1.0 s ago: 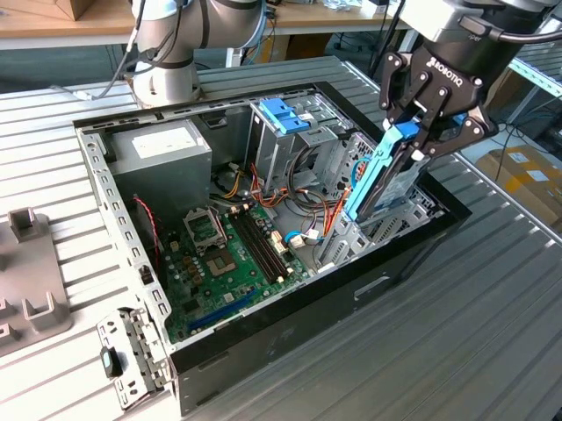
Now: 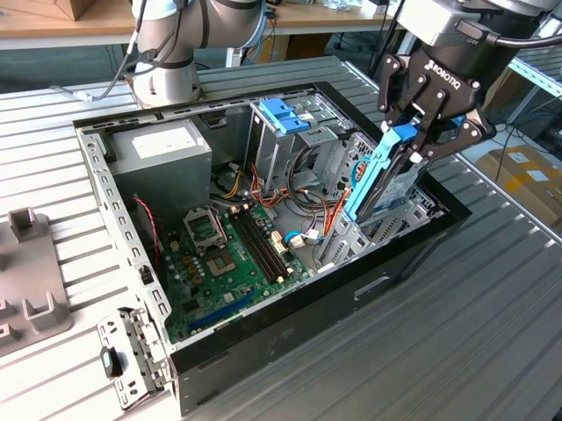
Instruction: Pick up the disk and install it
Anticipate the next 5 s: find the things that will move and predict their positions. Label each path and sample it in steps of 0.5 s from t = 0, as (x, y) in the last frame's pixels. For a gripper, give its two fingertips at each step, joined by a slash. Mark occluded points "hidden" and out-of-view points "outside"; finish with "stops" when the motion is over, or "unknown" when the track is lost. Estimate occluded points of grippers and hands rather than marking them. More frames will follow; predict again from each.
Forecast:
hard disk in blue caddy: (392, 172) (391, 173) (391, 173) (390, 174) (390, 174) (376, 201) (362, 227) stops
gripper: (385, 152)/(400, 168) (385, 153)/(400, 169) (384, 154)/(399, 169) (384, 155)/(399, 170) (383, 156)/(398, 171) (383, 156)/(398, 171) (380, 151)/(402, 175) (380, 151)/(402, 175) (380, 151)/(402, 174) (384, 157)/(395, 169) (389, 162)/(389, 163)

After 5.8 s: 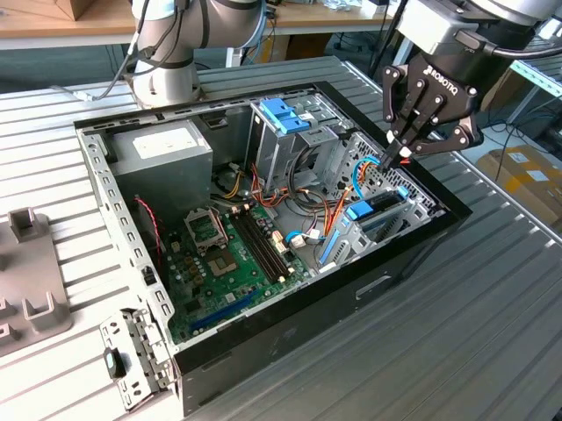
gripper: (392, 161)/(392, 162) (395, 160)/(396, 160) (398, 159)/(398, 159) (401, 158)/(401, 158) (403, 158)/(403, 159) (402, 160)/(402, 161) (402, 162)/(402, 163) (402, 164)/(403, 164) stops

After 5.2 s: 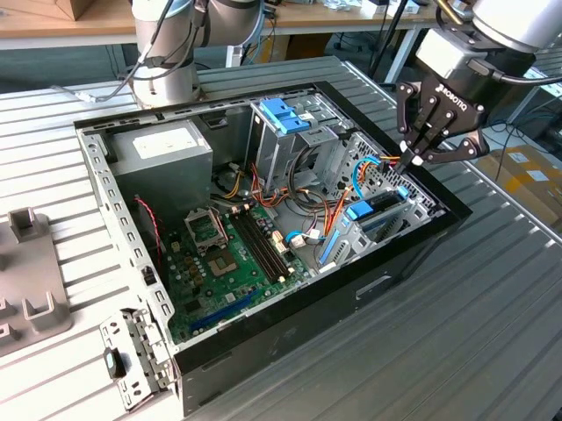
gripper: (404, 167)/(405, 167) (405, 168)/(406, 168) (407, 168)/(407, 169) (409, 169)/(409, 169) (410, 169)/(410, 169) (412, 169)/(412, 169) (413, 169)/(414, 169) (415, 168)/(416, 169) stops

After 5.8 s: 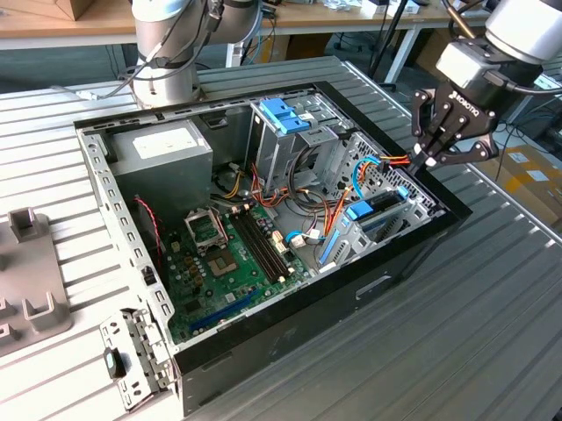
gripper: (418, 167)/(418, 167) (419, 166)/(419, 166) (420, 165)/(420, 165) (421, 162)/(421, 162) (420, 160)/(420, 160) (419, 159)/(419, 159) (419, 159)/(419, 159) (418, 159)/(419, 159) (413, 155)/(424, 164) stops

